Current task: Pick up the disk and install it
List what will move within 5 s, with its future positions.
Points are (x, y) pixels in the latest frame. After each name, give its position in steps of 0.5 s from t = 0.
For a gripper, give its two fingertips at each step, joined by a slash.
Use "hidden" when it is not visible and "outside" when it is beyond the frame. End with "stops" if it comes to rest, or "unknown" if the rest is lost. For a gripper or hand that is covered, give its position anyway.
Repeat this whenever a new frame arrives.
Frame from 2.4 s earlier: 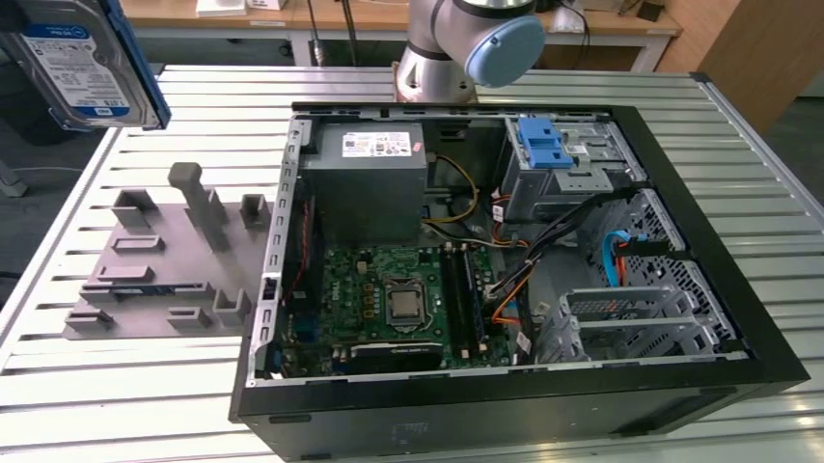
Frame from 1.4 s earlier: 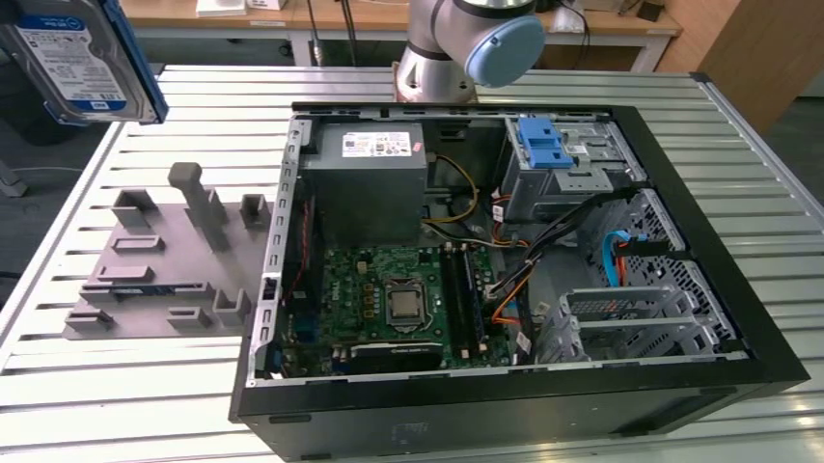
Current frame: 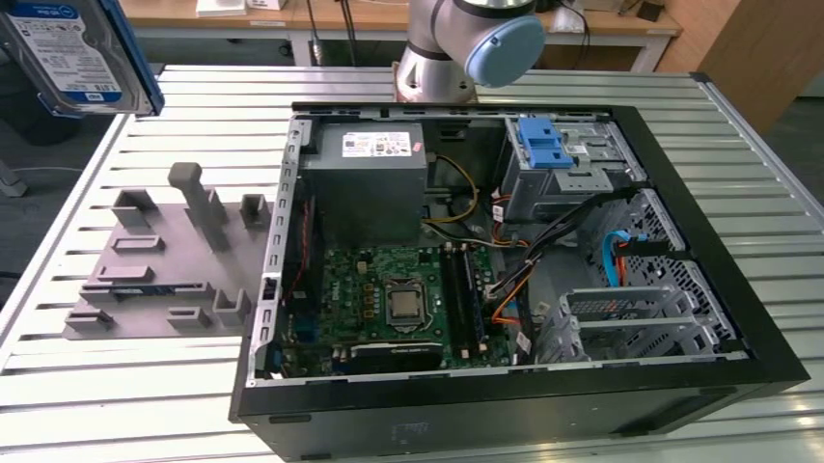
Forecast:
hard disk in blue caddy: (72, 41) (70, 37) (68, 33) (66, 29) (64, 24) (62, 20) (60, 16) stops
gripper: outside/(7, 10) outside/(4, 5) outside/(1, 1) outside outside outside outside stops

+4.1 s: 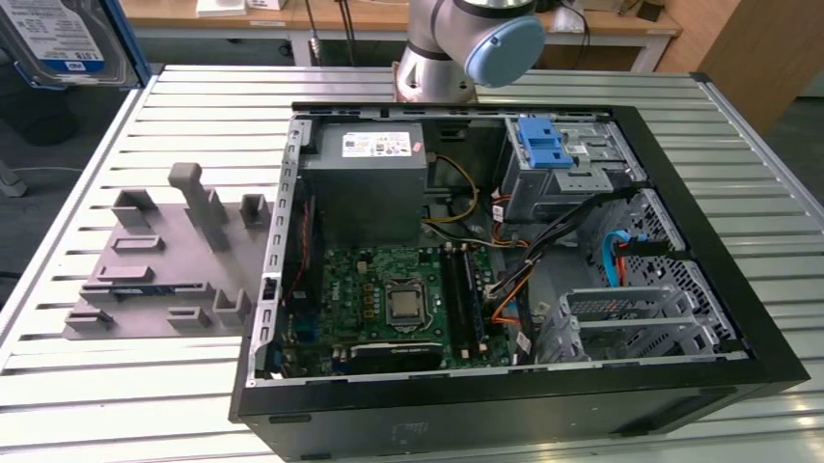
hard disk in blue caddy: (57, 10) (59, 11) (61, 12) (63, 13) (68, 13) (74, 13) (80, 13) (86, 13) (91, 13) (97, 13) (102, 13)

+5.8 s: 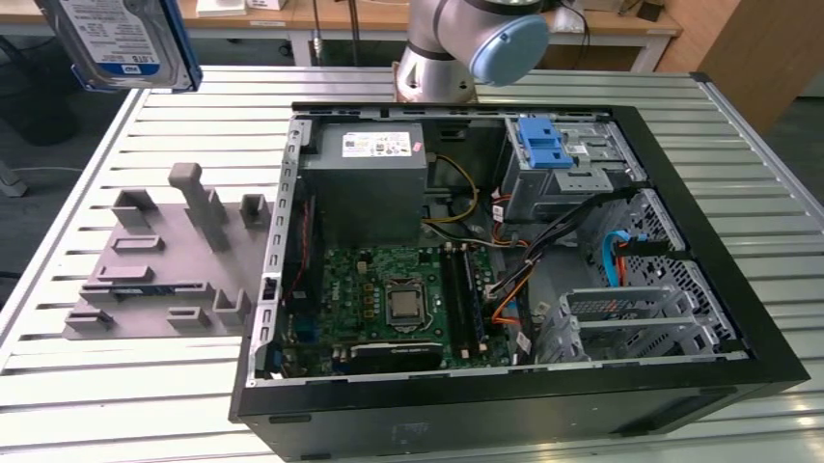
hard disk in blue caddy: (112, 13) (118, 13) (123, 14) (126, 15) (129, 19) (131, 23) (133, 27) (135, 30) (137, 33) (141, 36) (145, 38)

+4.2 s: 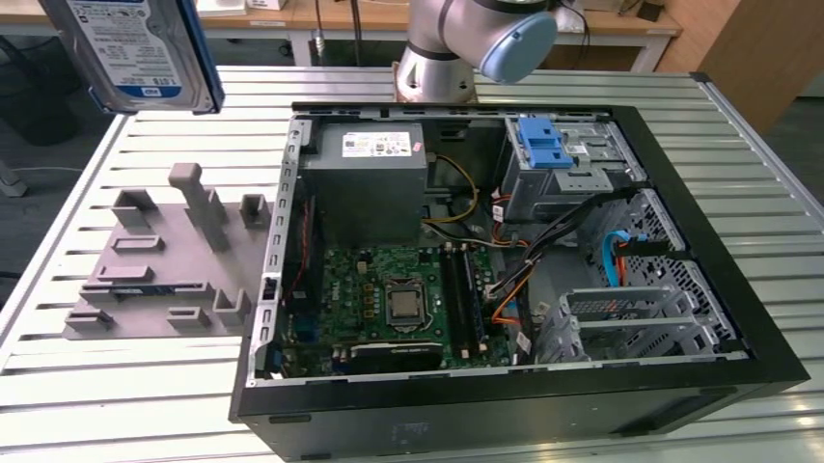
hard disk in blue caddy: (138, 35) (142, 36) (147, 38) (153, 39) (160, 39) (167, 39) (174, 39) (181, 39) (189, 39) (196, 40) (203, 40)
gripper: outside outside outside outside outside outside outside outside outside outside/(133, 0) outside/(143, 1)

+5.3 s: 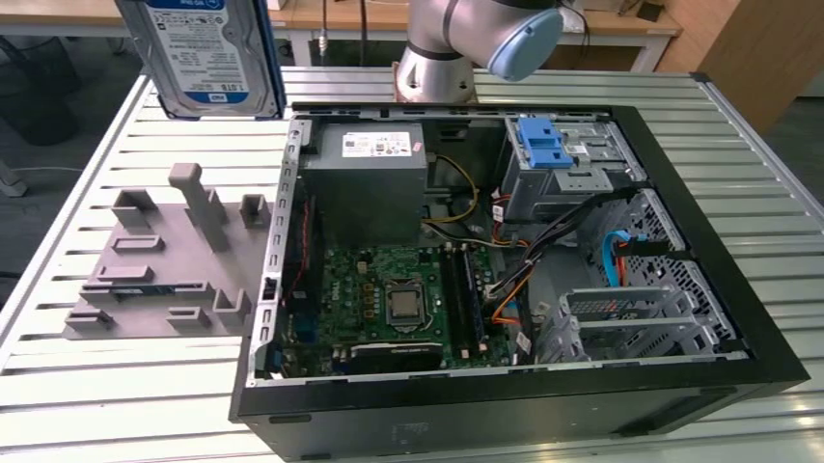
hard disk in blue caddy: (207, 40) (214, 40) (217, 40) (218, 40) (216, 46) (214, 52) (217, 53) (225, 54) (237, 54) (243, 54) (249, 54)
gripper: outside/(149, 1) outside/(157, 1) outside/(159, 1) outside/(159, 1) outside/(158, 3) outside/(152, 12) outside/(155, 14) outside/(169, 14) outside/(180, 14) outside/(188, 15) outside/(195, 15)

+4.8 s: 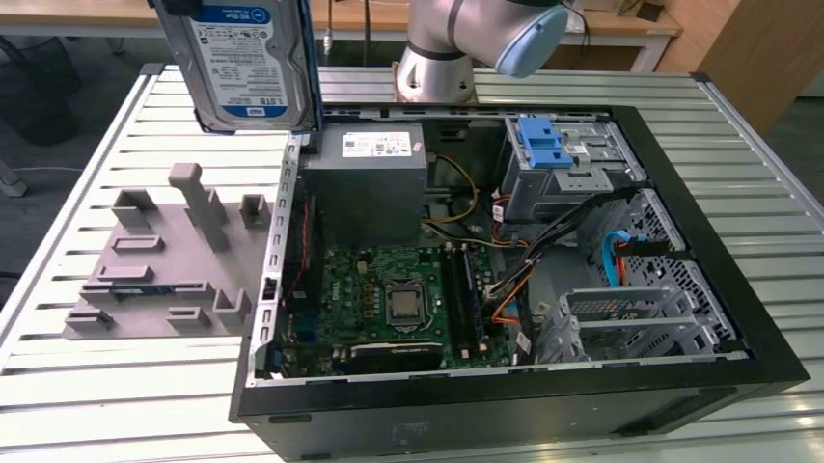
hard disk in blue caddy: (247, 54) (252, 55) (256, 56) (260, 57) (264, 58) (270, 60) (276, 61) (280, 62) (286, 63) (291, 64) (297, 65)
gripper: outside/(192, 15) outside/(199, 15) outside/(203, 16) (215, 1)/(207, 18) (220, 3)/(212, 19) (226, 4)/(218, 21) (232, 5)/(224, 22) (238, 6)/(230, 23) (244, 7)/(236, 24) (250, 8)/(243, 25) (257, 9)/(250, 26)

